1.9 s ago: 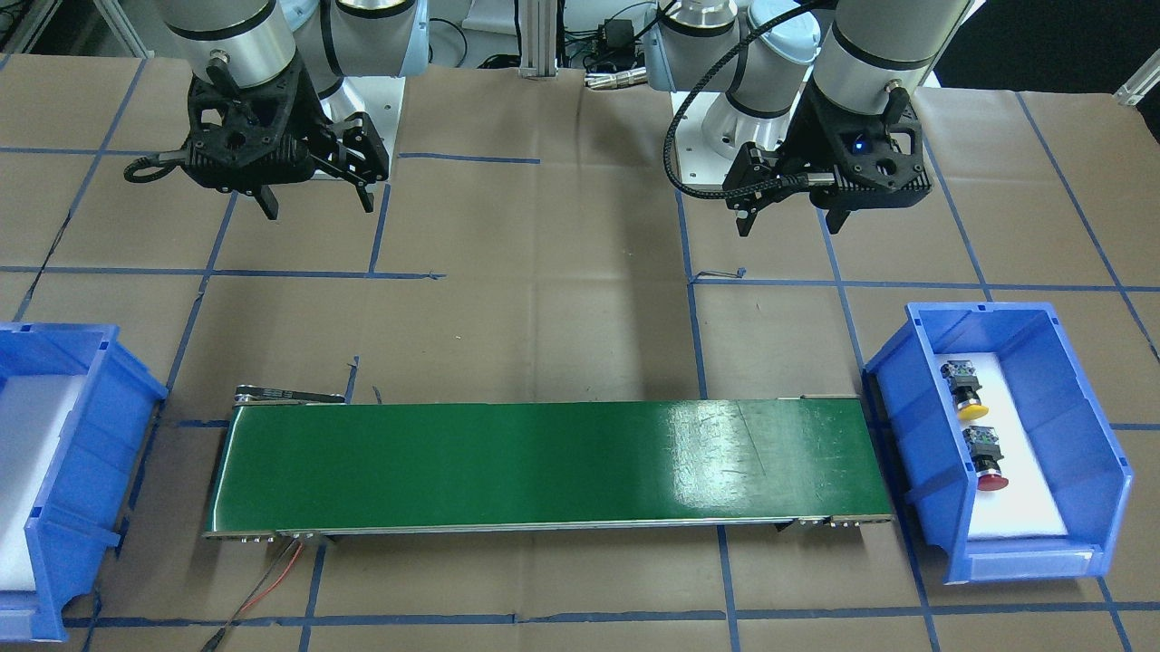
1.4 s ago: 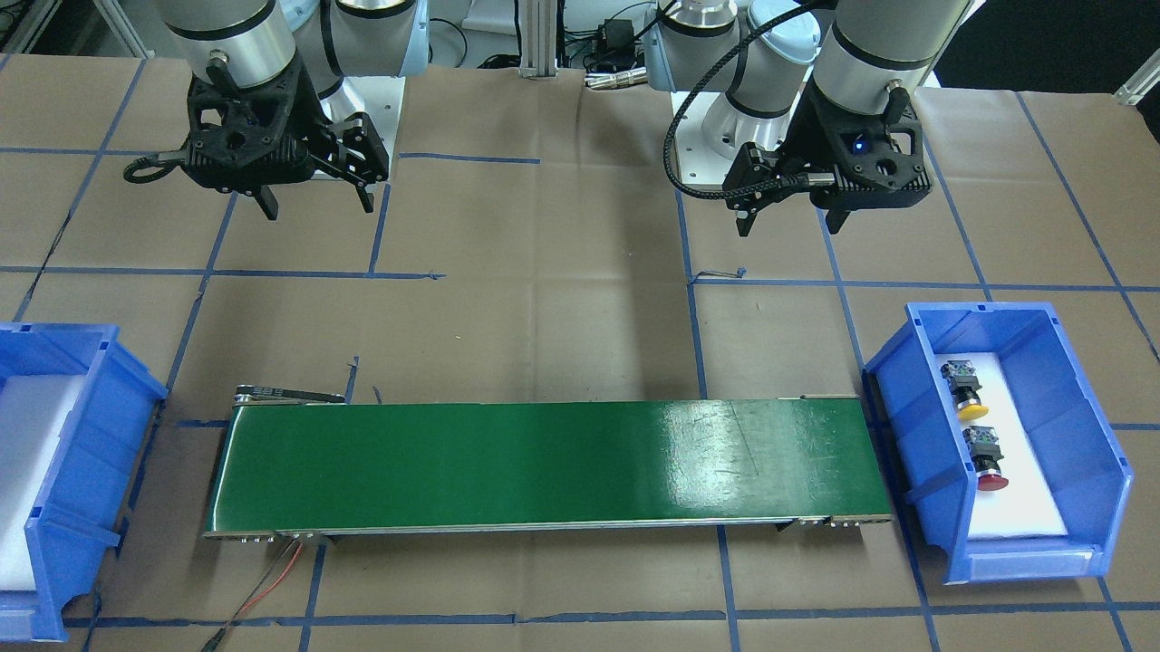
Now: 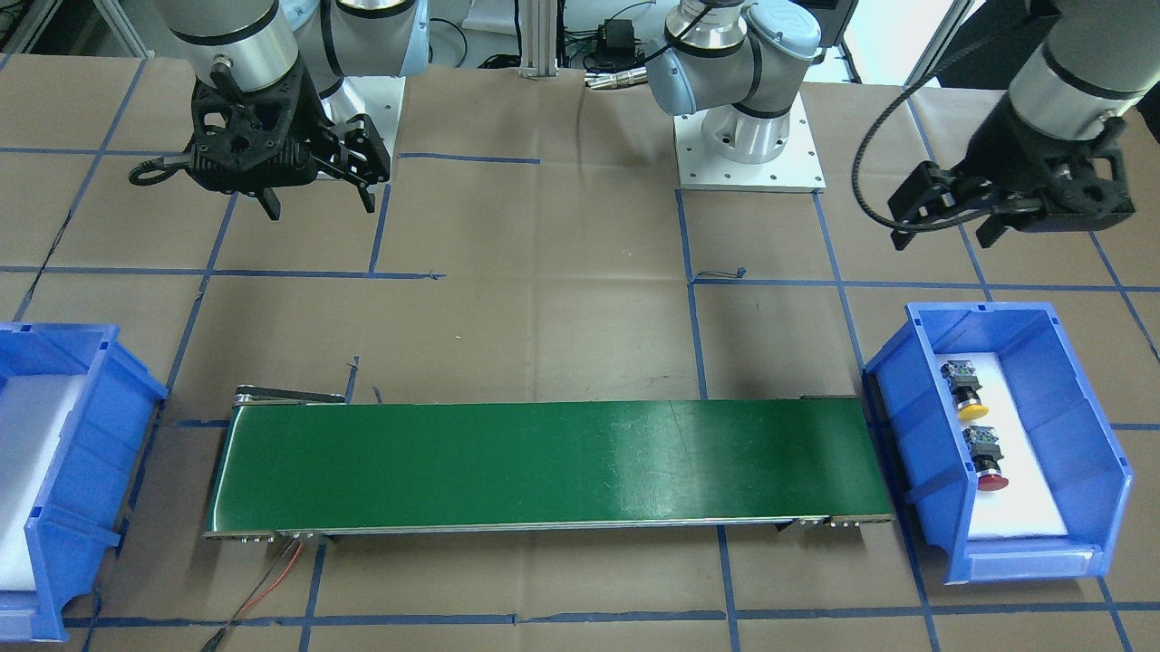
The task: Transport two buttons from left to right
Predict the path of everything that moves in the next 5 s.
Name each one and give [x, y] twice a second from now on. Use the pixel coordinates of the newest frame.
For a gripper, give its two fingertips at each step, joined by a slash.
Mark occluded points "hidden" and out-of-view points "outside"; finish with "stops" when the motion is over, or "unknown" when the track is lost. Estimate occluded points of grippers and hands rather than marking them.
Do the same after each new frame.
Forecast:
yellow push button: [964, 389] [964, 389] [964, 389] [964, 389] [964, 389] [964, 389] [964, 389] [964, 389] [964, 389] [978, 385] [1018, 373]
robot's left gripper: [970, 242]/[893, 245] [1044, 241]/[976, 244] [1030, 271]/[966, 274] [1022, 309]/[960, 311] [1013, 340]/[953, 341] [1001, 354]/[943, 355] [992, 369]/[936, 370] [985, 379]/[929, 379] [978, 385]/[930, 385] [971, 384]/[947, 385] [1012, 366]/[986, 366]

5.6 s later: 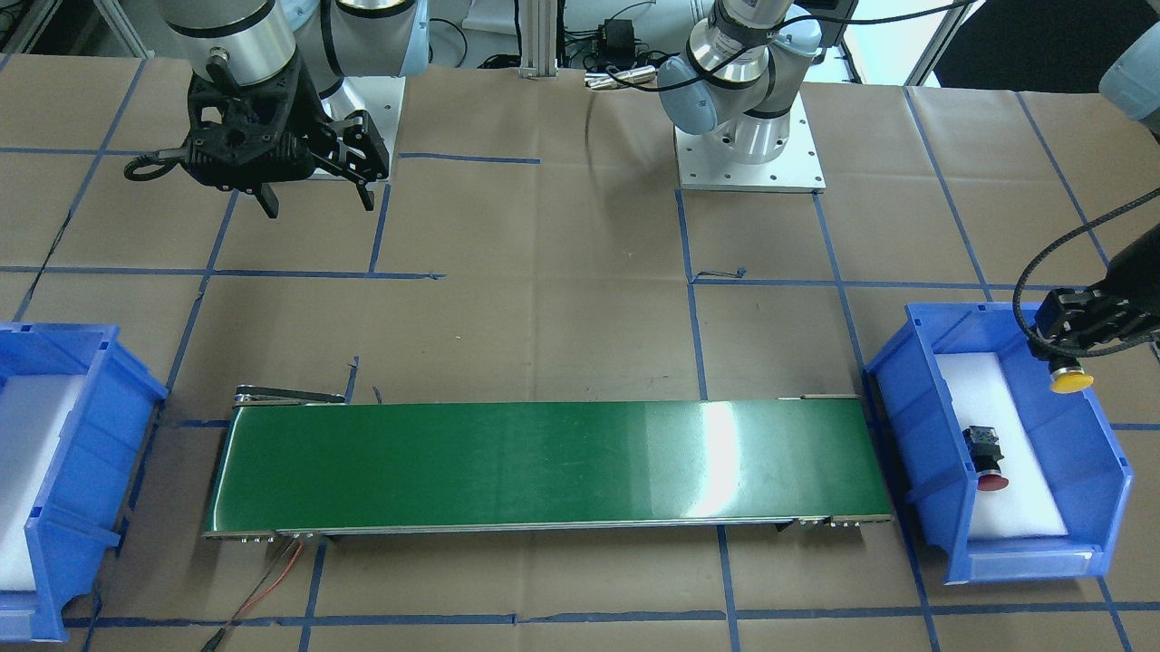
yellow push button: [1062, 359] [999, 368] [932, 382] [851, 418] [790, 444] [777, 446] [764, 447] [742, 447] [722, 448] [703, 449] [689, 449]
robot's left gripper: [1059, 352]/[1030, 351] [984, 368]/[951, 365] [880, 377]/[848, 375] [815, 416]/[785, 416] [800, 435]/[772, 435] [807, 435]/[766, 437] [846, 411]/[775, 413] [881, 355]/[805, 357] [988, 355]/[914, 357] [1072, 351]/[1003, 352] [1077, 379]/[1010, 380]

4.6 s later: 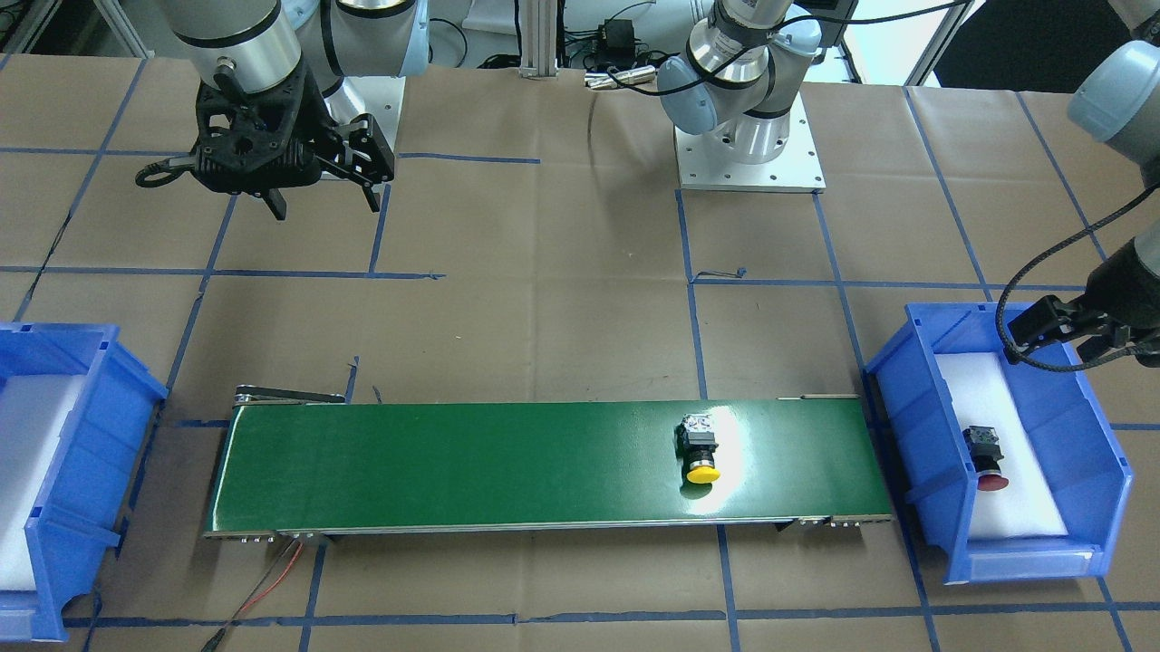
yellow push button: [698, 449] [685, 449] [665, 449] [645, 449] [629, 450] [608, 451] [581, 451] [561, 452] [541, 452] [521, 453] [500, 453]
red push button: [984, 456] [984, 456] [984, 456] [984, 456] [984, 456] [990, 454] [1000, 444] [969, 419] [938, 395] [905, 372] [842, 391]
robot's left gripper: [1077, 356]/[1009, 357] [1074, 391]/[1007, 392] [1048, 429]/[982, 428] [1029, 456]/[967, 454] [1024, 469]/[963, 467] [1006, 471]/[969, 470] [1012, 459]/[990, 459] [1061, 418]/[1037, 417] [1028, 402]/[1004, 403] [911, 387]/[887, 389] [846, 401]/[823, 404]
robot's right gripper: [375, 205]/[288, 211] [374, 205]/[287, 211] [374, 205]/[287, 211] [374, 204]/[287, 210] [373, 204]/[287, 210] [374, 204]/[287, 211] [374, 204]/[288, 211] [376, 206]/[289, 213] [378, 235]/[292, 242] [390, 291]/[306, 300] [411, 353]/[332, 365]

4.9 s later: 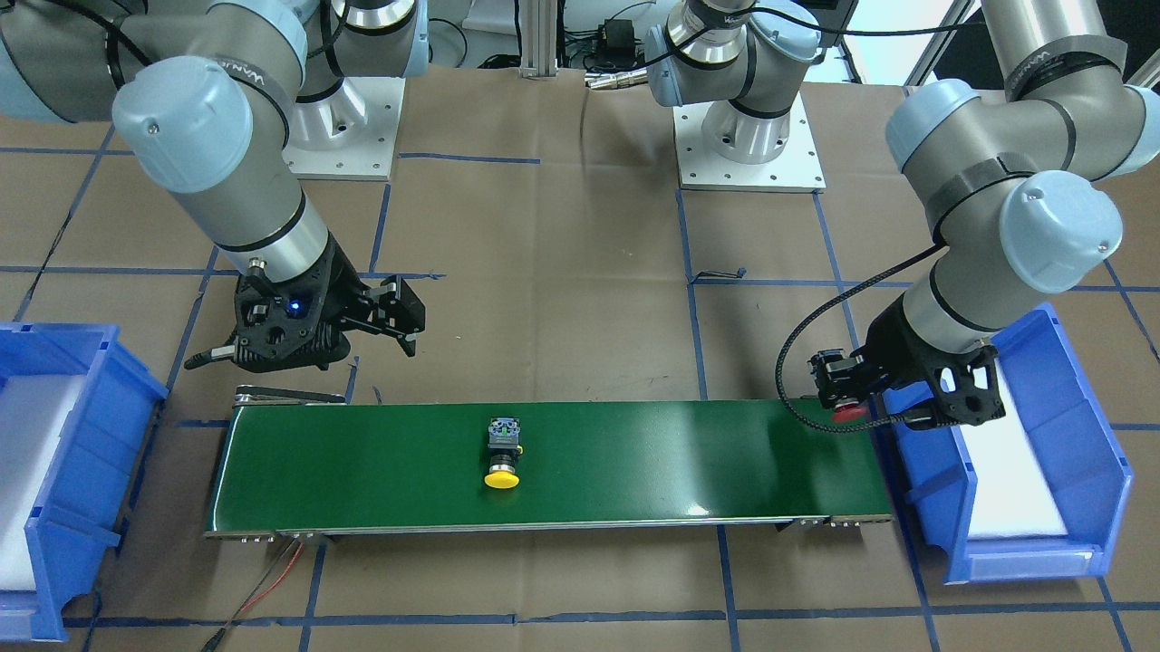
yellow push button: [502, 453] [483, 453] [463, 453] [447, 453] [431, 454] [419, 455] [398, 455] [379, 455] [361, 456] [343, 457] [317, 459]
red push button: [843, 388] [837, 421] [830, 449] [814, 451] [798, 453] [787, 455] [767, 455] [749, 455] [732, 455] [715, 455] [699, 455]
robot's left gripper: [849, 397]/[826, 400] [849, 439]/[825, 441] [839, 460]/[815, 461] [827, 463]/[803, 464] [857, 450]/[795, 452] [876, 371]/[801, 373] [839, 272]/[761, 276] [822, 228]/[744, 231] [826, 228]/[748, 231] stops
robot's right gripper: [406, 347]/[327, 358] [410, 397]/[333, 408] [406, 399]/[331, 408] [399, 401]/[324, 410] [400, 412]/[325, 420] [401, 428]/[328, 436] [404, 432]/[331, 440] [405, 438]/[334, 445] [393, 442]/[322, 447] [370, 445]/[310, 447] [335, 450]/[302, 451]

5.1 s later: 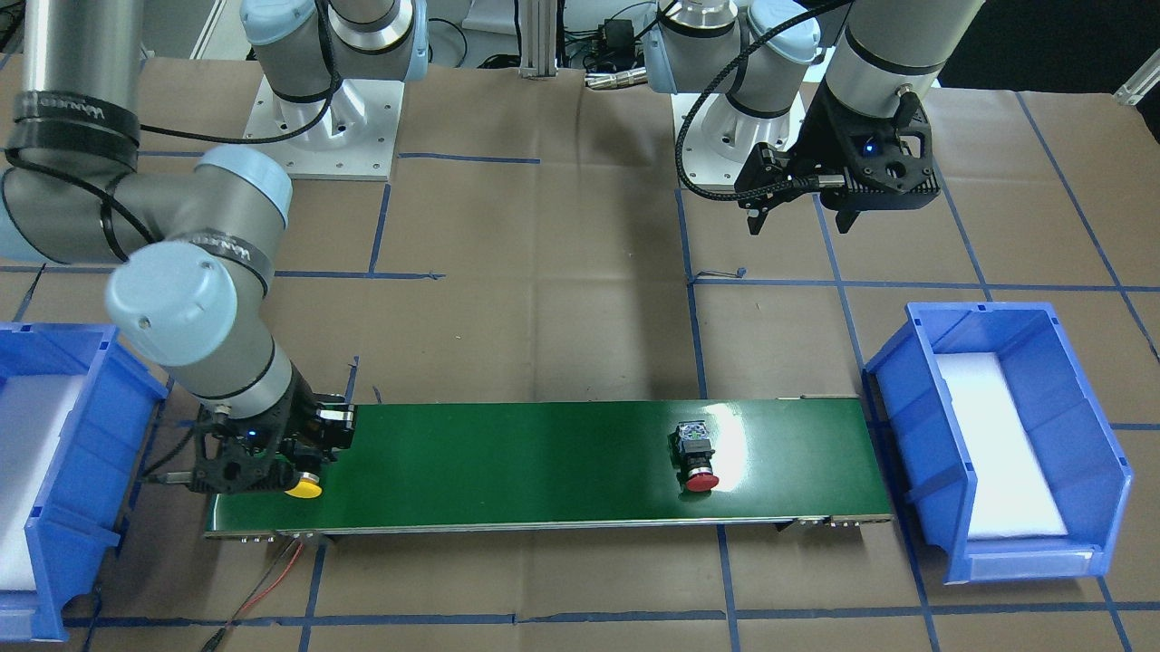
yellow push button: [312, 460] hidden hidden [5, 407] [29, 413] [43, 417] stops
red push button: [696, 455] [677, 456] [659, 456] [641, 456] [627, 458] [606, 458] [589, 458] [573, 458] [557, 459] [539, 460] [521, 460]
robot's right gripper: [319, 450]/[285, 451] [124, 406]/[83, 406] outside [24, 400]/outside [57, 407]/[23, 409] [67, 410]/[33, 412] [76, 407]/[4, 410] [7, 402]/outside [87, 419]/outside [219, 400]/[129, 399] [283, 390]/[195, 386]

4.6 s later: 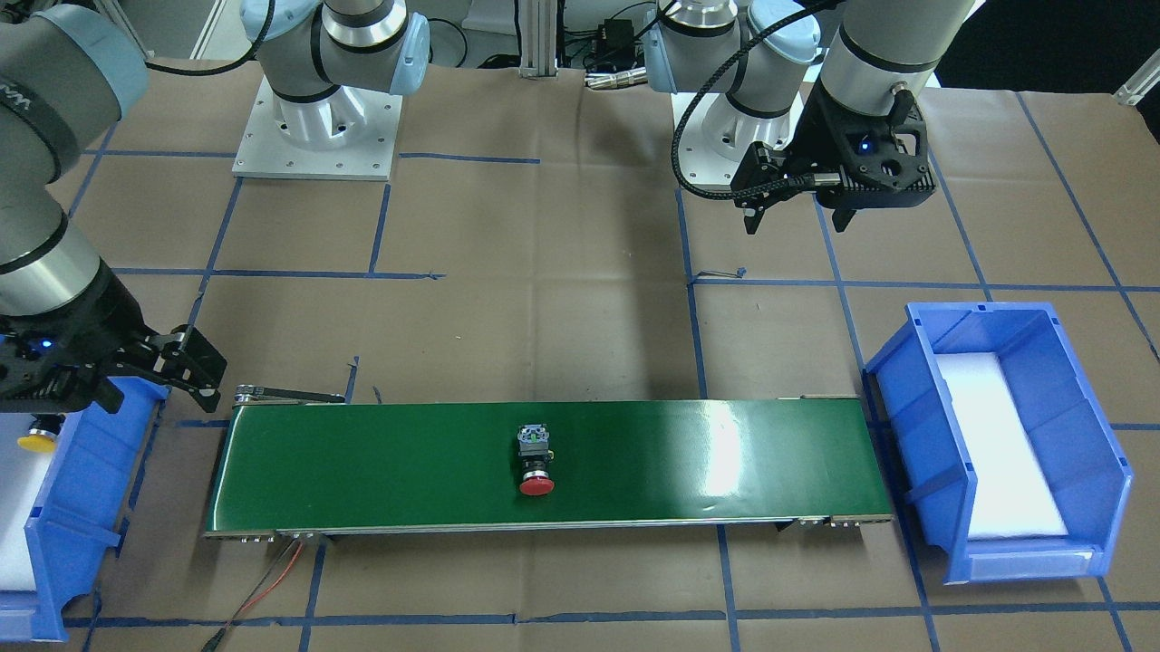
red push button: [535, 460] [516, 460] [498, 460] [477, 460] [454, 461] [430, 462] [408, 462] [389, 462] [370, 463] [351, 464] [333, 464]
robot's right gripper: [244, 395]/[156, 393] [287, 390]/[200, 386] [292, 392]/[206, 388] [298, 395]/[213, 392] [303, 406]/[220, 403] [310, 412]/[229, 410] [325, 419]/[246, 418] [347, 425]/[269, 426] [374, 436]/[297, 438] [382, 444]/[308, 446] [367, 446]/[300, 446]

